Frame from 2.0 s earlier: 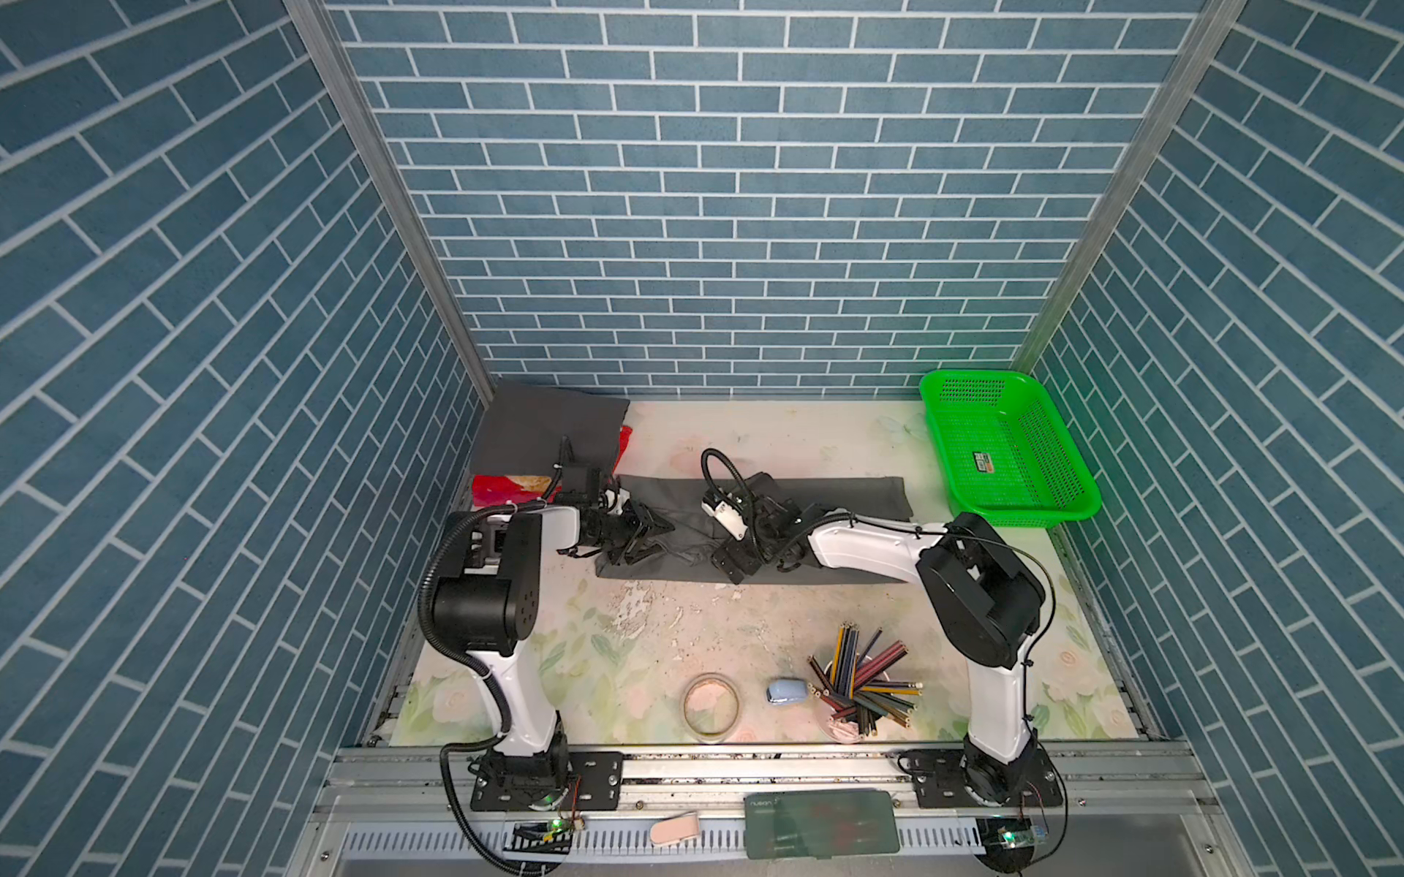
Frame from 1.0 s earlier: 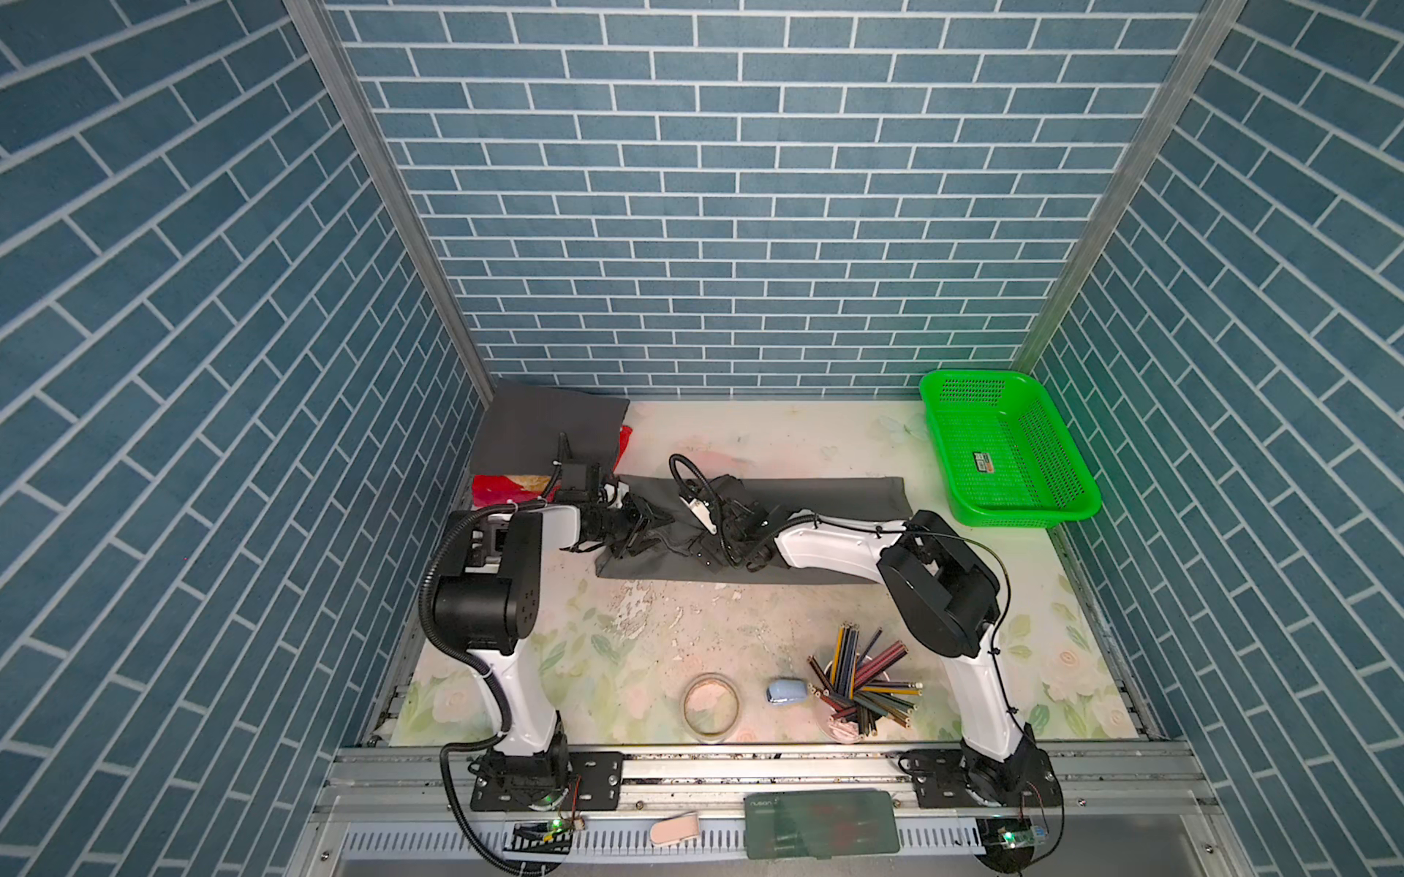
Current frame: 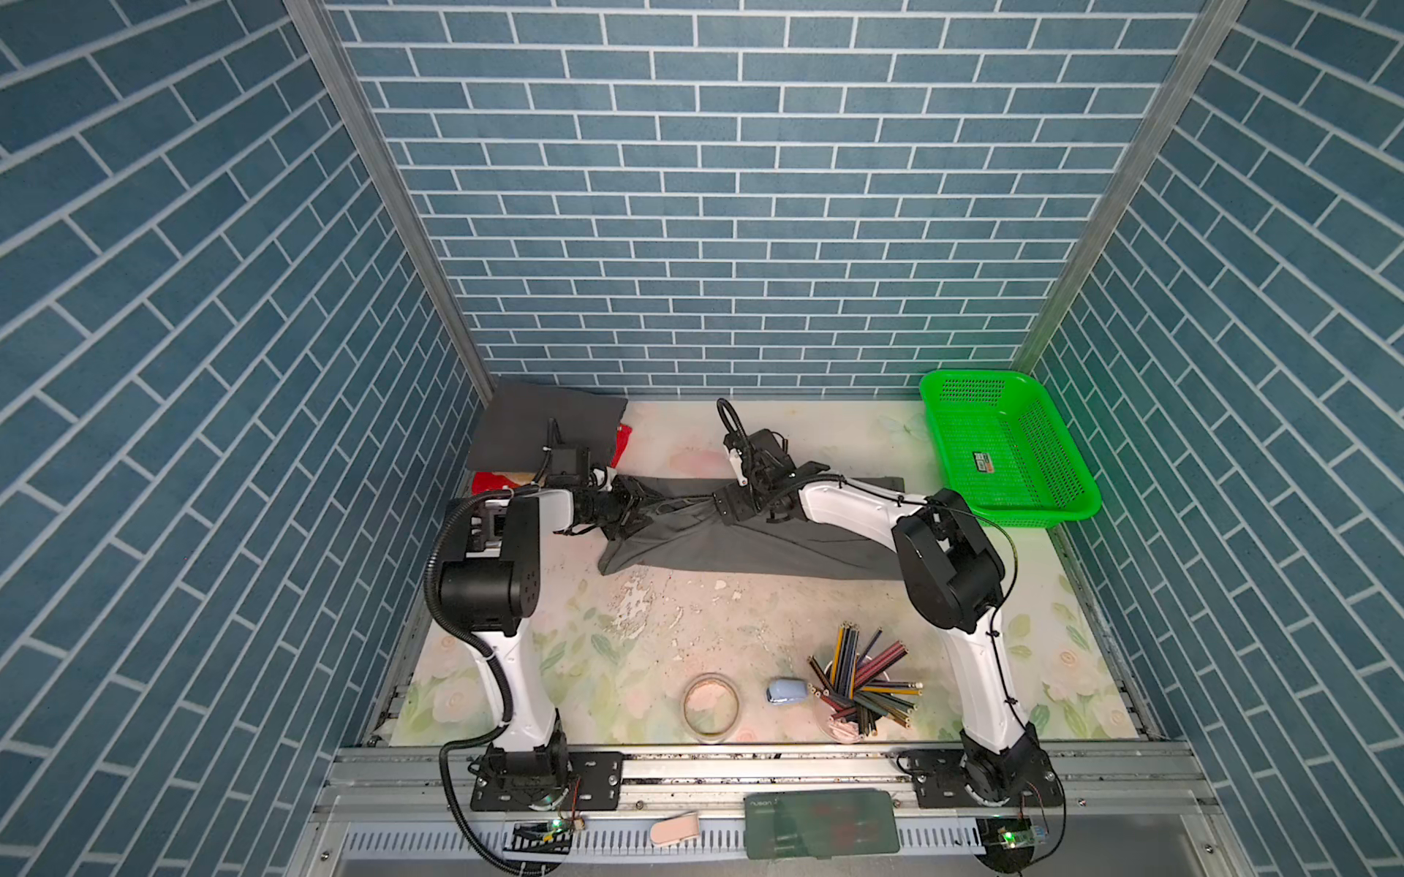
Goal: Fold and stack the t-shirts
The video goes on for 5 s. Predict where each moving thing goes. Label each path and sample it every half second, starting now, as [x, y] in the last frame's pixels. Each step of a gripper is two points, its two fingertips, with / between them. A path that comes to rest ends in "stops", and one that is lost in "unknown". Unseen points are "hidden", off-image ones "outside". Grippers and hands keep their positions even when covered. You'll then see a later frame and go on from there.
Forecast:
robot's left gripper: [653, 516]/[662, 496] [637, 520]/[652, 500] [643, 559]/[656, 536] [630, 560]/[642, 537] [629, 560]/[640, 539] [628, 561]/[639, 540] [625, 562]/[637, 541] [614, 565]/[628, 543] [615, 501]/[655, 488] [641, 518]/[681, 504] [723, 584]/[751, 552]
robot's right gripper: [716, 505]/[757, 487] [707, 513]/[747, 492] [688, 533]/[726, 503] [680, 535]/[715, 501] [692, 504]/[732, 479] [713, 493]/[755, 476] [702, 517]/[743, 496] [718, 518]/[759, 499] [723, 474]/[768, 456] [804, 456]/[851, 449] [810, 467]/[856, 462]

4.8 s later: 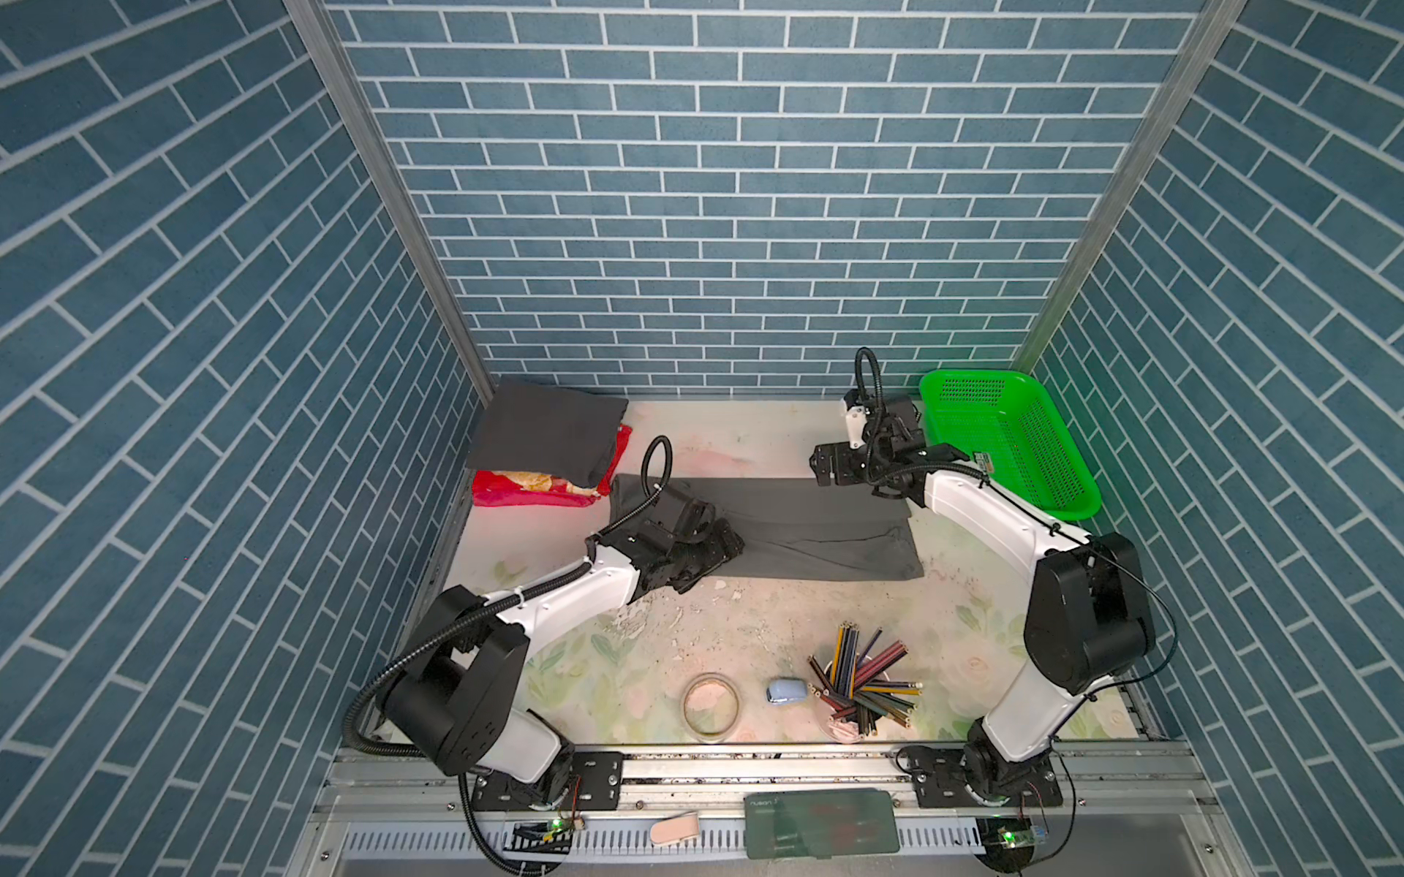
dark gray t-shirt: [761, 526] [761, 526] [761, 526] [759, 529] [753, 535] [750, 537] [750, 537] [762, 530] [792, 511] [804, 501] [802, 497]
robot's left gripper: [710, 567]/[742, 542] [743, 597]/[761, 564] [751, 585]/[759, 565] [749, 568]/[749, 567] [726, 583]/[727, 582] [726, 583]/[726, 583] [726, 583]/[727, 582] [729, 578]/[730, 578] [742, 527]/[743, 527] [742, 479]/[743, 479] [728, 496]/[764, 486]
robot's right gripper: [811, 462]/[857, 457] [810, 479]/[856, 474] [812, 483]/[857, 478] [817, 482]/[862, 476] [784, 482]/[821, 469] [750, 503]/[775, 486] [744, 496]/[765, 478] [750, 489]/[750, 489] [807, 469]/[808, 468] [829, 470]/[839, 472] [840, 470]/[869, 475]

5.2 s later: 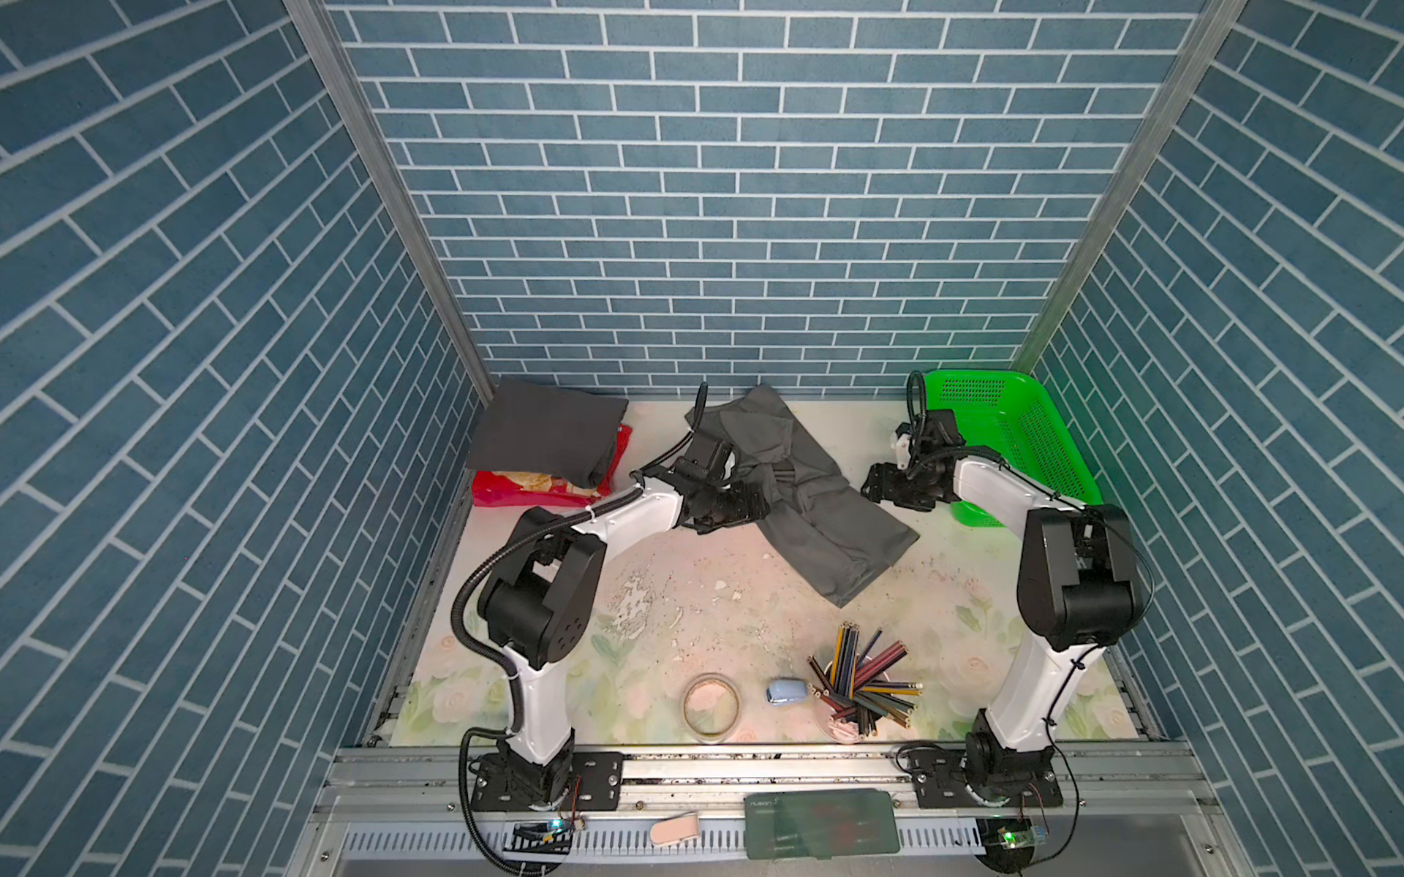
robot's left gripper: [731, 518]/[768, 507] [738, 556]/[774, 545] [717, 548]/[751, 534] [693, 550]/[728, 535] [699, 541]/[732, 526] [700, 542]/[734, 526] [703, 545]/[736, 529] [728, 571]/[763, 558] [734, 597]/[772, 587] stops
robot's right gripper: [863, 492]/[895, 499] [887, 518]/[910, 523] [870, 561]/[873, 561] [846, 585]/[868, 590] [827, 461]/[867, 465] [804, 442]/[827, 441] [835, 445]/[836, 445] [852, 445]/[873, 450] [865, 507]/[900, 517] [860, 581]/[889, 592] [855, 600]/[870, 605]

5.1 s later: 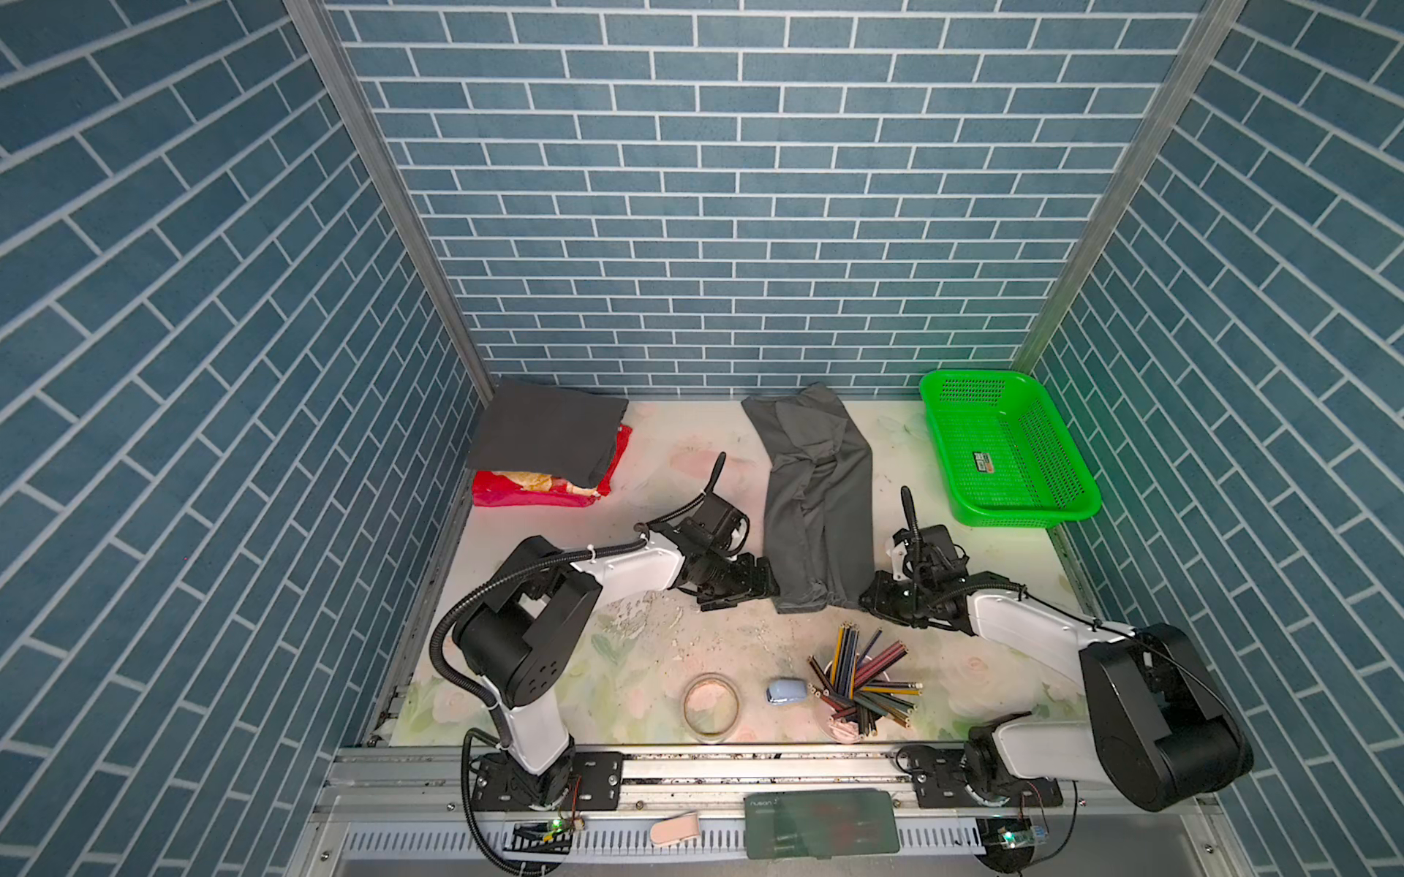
dark gray t-shirt: [816, 500] [820, 504] [821, 507] [817, 509] [814, 511] [809, 502] [805, 493] [803, 482] stops
robot's left gripper: [743, 601]/[781, 590] [749, 605]/[786, 595] [756, 610]/[788, 601] [783, 605]/[783, 605] [768, 606]/[770, 606] [758, 615]/[759, 614] [764, 543]/[766, 542] [763, 491]/[764, 490] [763, 474]/[764, 474] stops
robot's right gripper: [860, 601]/[869, 605] [884, 604]/[885, 605] [888, 613]/[890, 613] [887, 612]/[888, 612] [870, 605]/[871, 606] [871, 593]/[873, 593] [863, 536]/[864, 536] [859, 498]/[861, 498] [858, 481]/[859, 482] stops

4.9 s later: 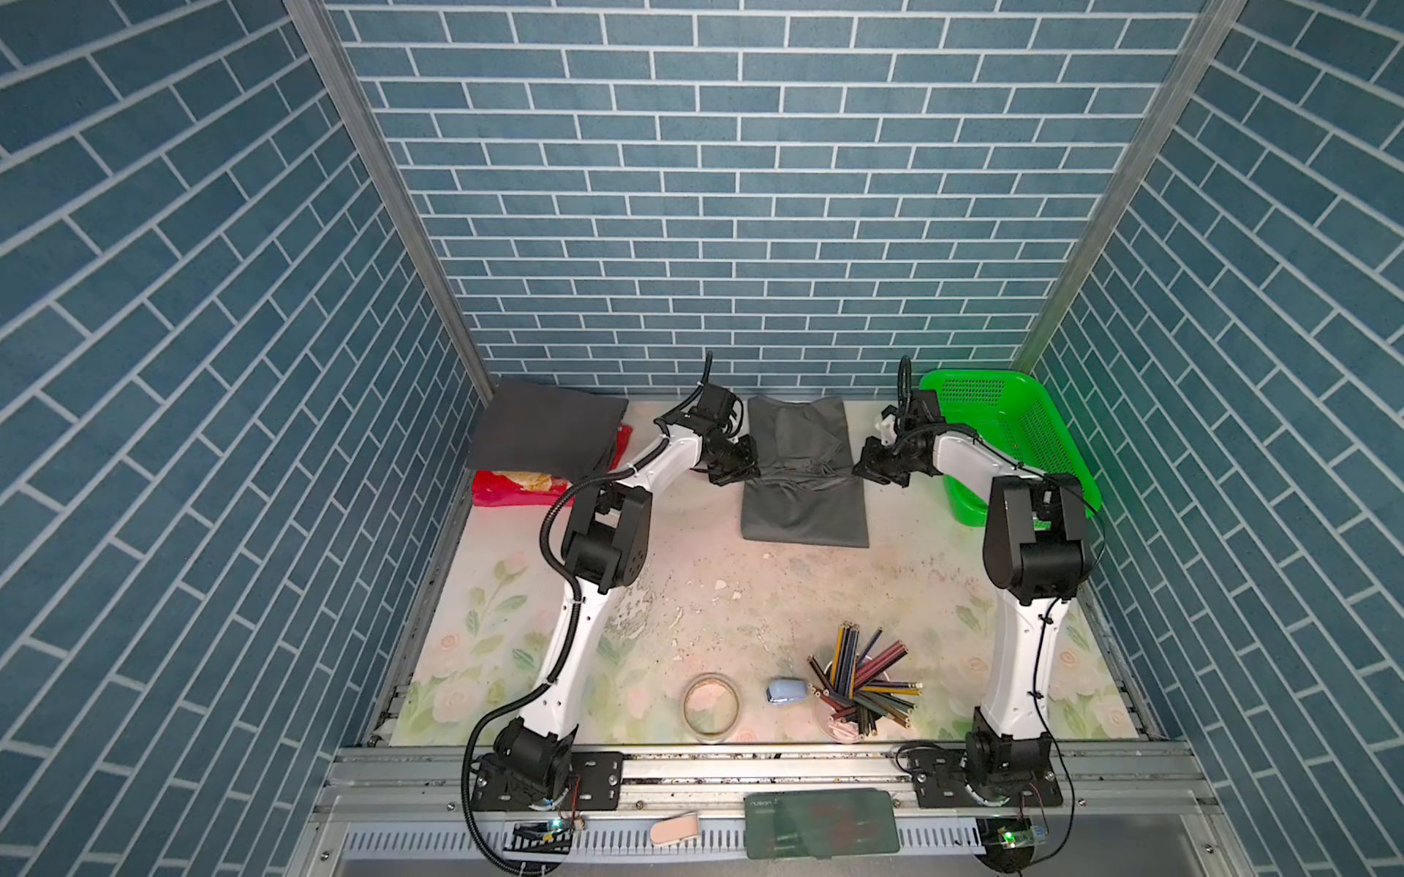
robot's left gripper: [759, 470]/[760, 469] [756, 470]/[775, 459] [750, 479]/[776, 458] [780, 505]/[797, 480] [769, 528]/[785, 503] [767, 529]/[783, 504] [767, 527]/[784, 503] [767, 526]/[785, 502] [767, 526]/[785, 503] [764, 522]/[783, 499] [741, 489]/[761, 467]
robot's right gripper: [854, 471]/[855, 471] [851, 472]/[861, 477] [839, 459]/[864, 474] [801, 483]/[822, 501] [796, 482]/[814, 502] [804, 454]/[820, 475] [819, 420]/[834, 441] [802, 472]/[819, 493] [812, 432]/[825, 452] [800, 450]/[815, 470] [773, 452]/[787, 470]

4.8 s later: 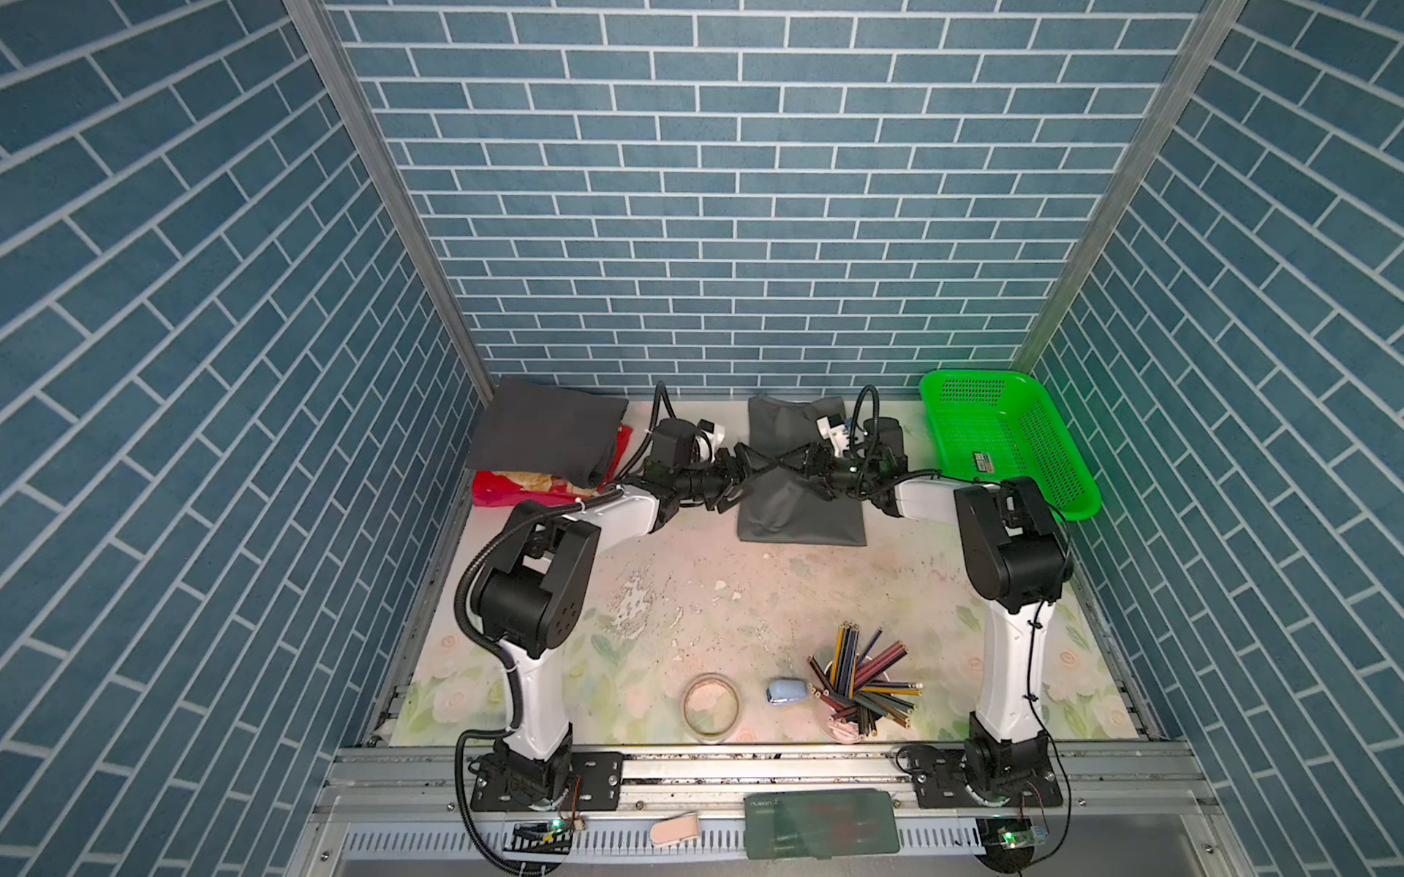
dark gray t-shirt: [798, 471] [801, 471] [801, 471] [801, 471] [801, 471] [801, 471] [801, 472] [801, 473] [795, 482] [785, 497] [782, 502]
robot's left gripper: [753, 486]/[772, 463] [727, 513]/[751, 492] [716, 503]/[755, 498] [718, 542]/[756, 534] [735, 538]/[766, 528] [744, 539]/[754, 536] [754, 537]/[754, 536] [759, 528]/[759, 527] [741, 549]/[742, 549] [728, 525]/[729, 525] [721, 490]/[722, 489]
robot's right gripper: [777, 459]/[791, 476] [781, 445]/[796, 464] [824, 458]/[851, 476] [857, 550]/[890, 570] [851, 542]/[873, 556] [847, 536]/[862, 545] [856, 541]/[859, 543] [862, 539]/[863, 539] [865, 545]/[866, 545] [863, 519]/[864, 519] [843, 484]/[843, 484]

